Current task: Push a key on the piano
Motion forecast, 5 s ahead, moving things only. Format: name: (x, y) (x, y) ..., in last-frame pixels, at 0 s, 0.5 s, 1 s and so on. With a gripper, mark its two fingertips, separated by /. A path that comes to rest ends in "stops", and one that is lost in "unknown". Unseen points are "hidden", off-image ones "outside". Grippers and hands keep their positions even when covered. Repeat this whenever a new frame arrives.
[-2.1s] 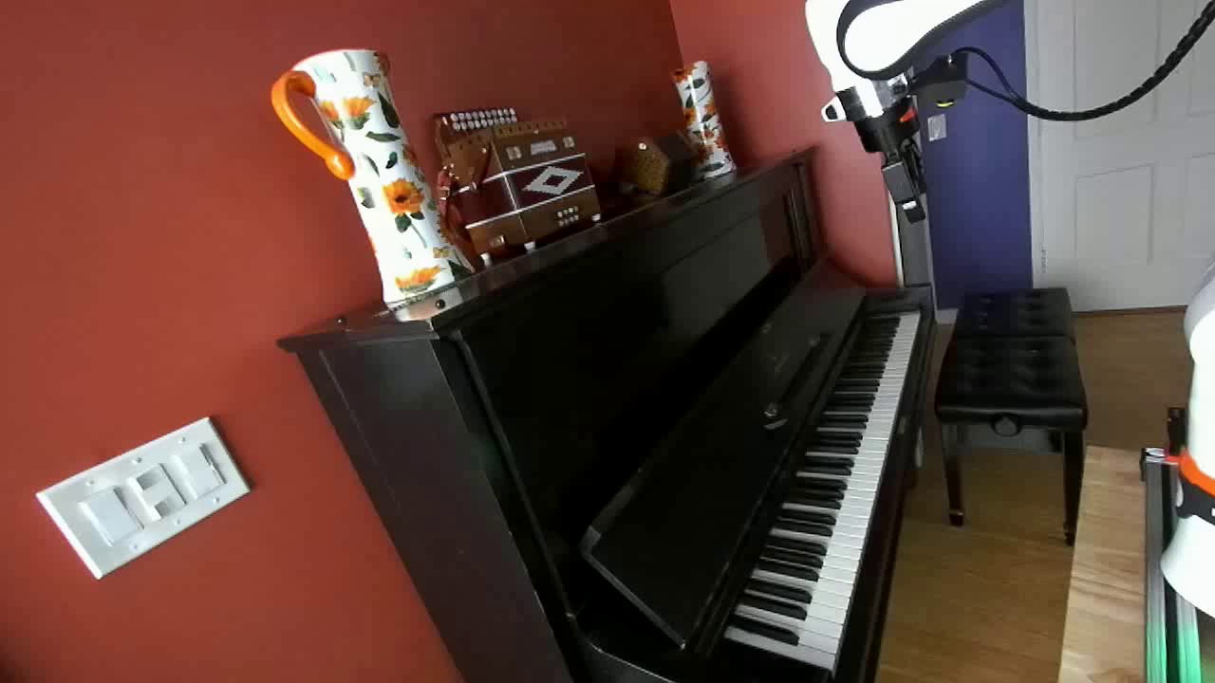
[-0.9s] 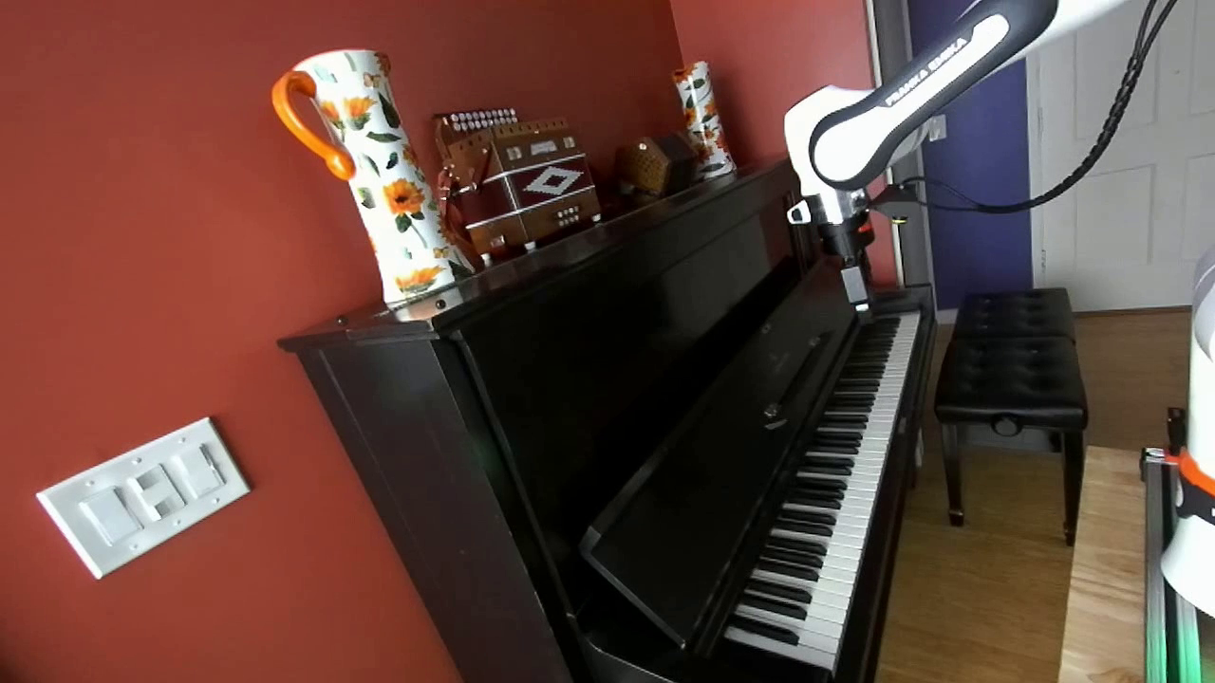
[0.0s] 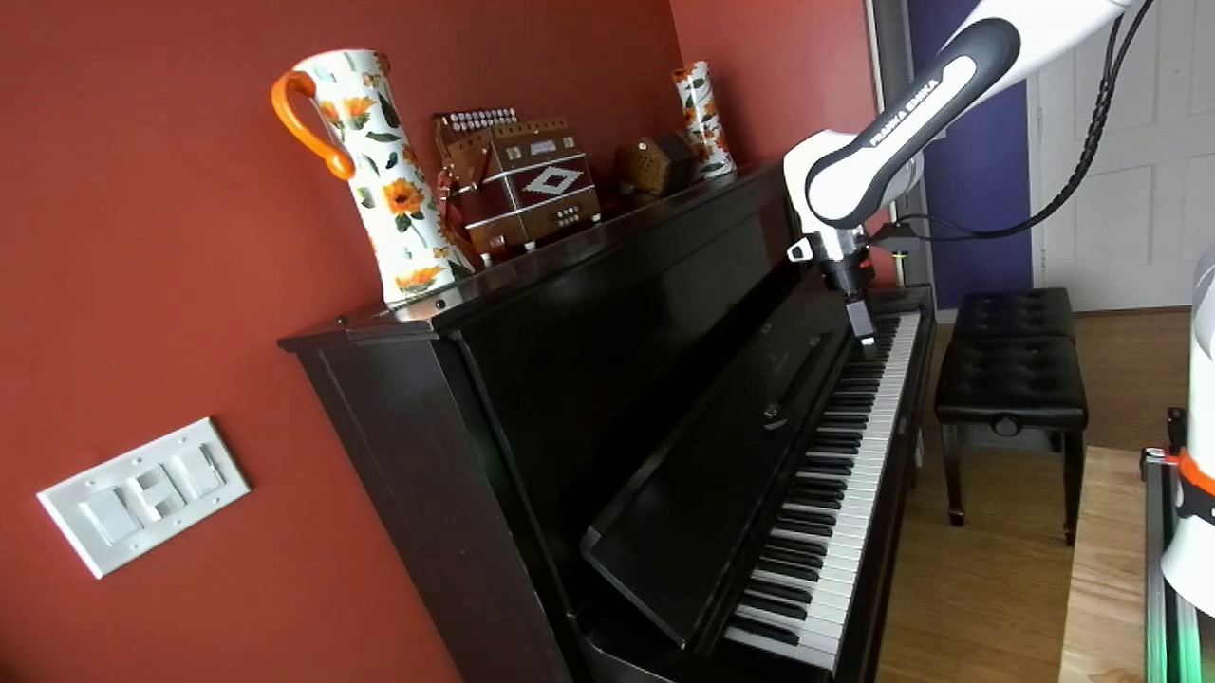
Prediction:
gripper: (872, 335)/(875, 355) (871, 397)/(879, 418) (873, 425)/(883, 447) (868, 424)/(875, 447) (871, 438)/(873, 449) (871, 449)/(871, 450) (868, 452)/(868, 452) stops

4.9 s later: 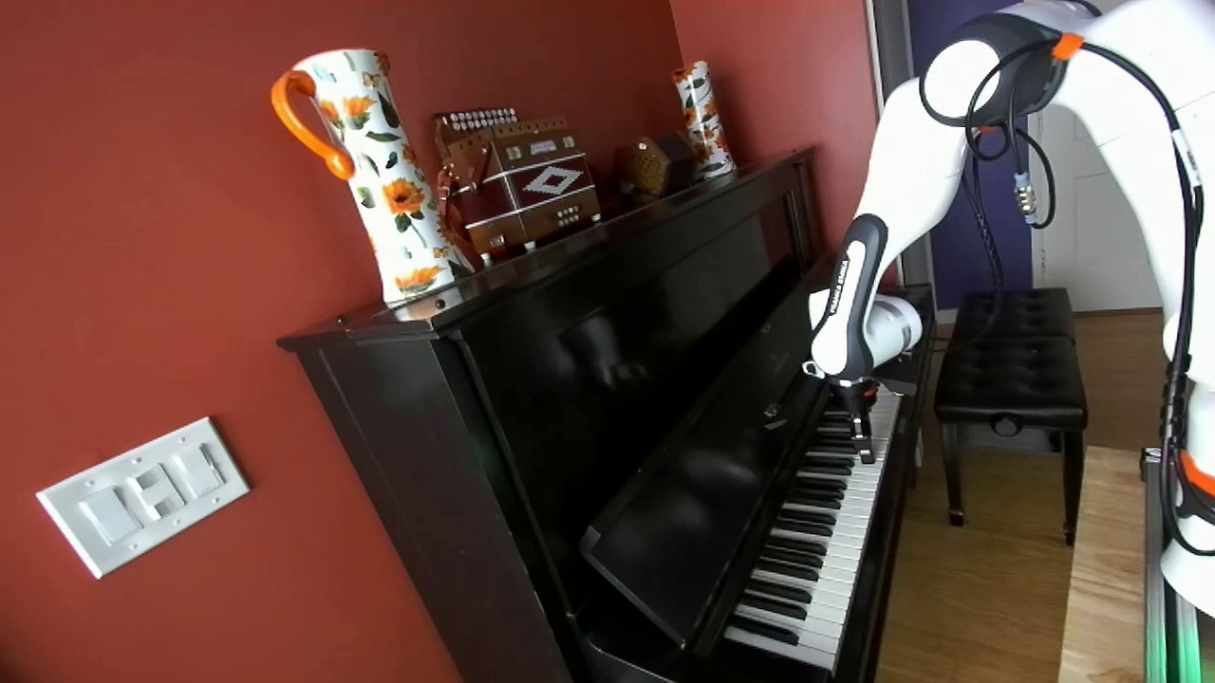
gripper: (870, 460)/(870, 460) (871, 463)/(871, 464) (871, 464)/(871, 465) (871, 464)/(871, 465) (869, 461)/(869, 462) (864, 451)/(864, 451) (859, 439)/(859, 443) (857, 421)/(856, 438) (857, 393)/(854, 417) (863, 369)/(857, 394) (866, 349)/(858, 375)

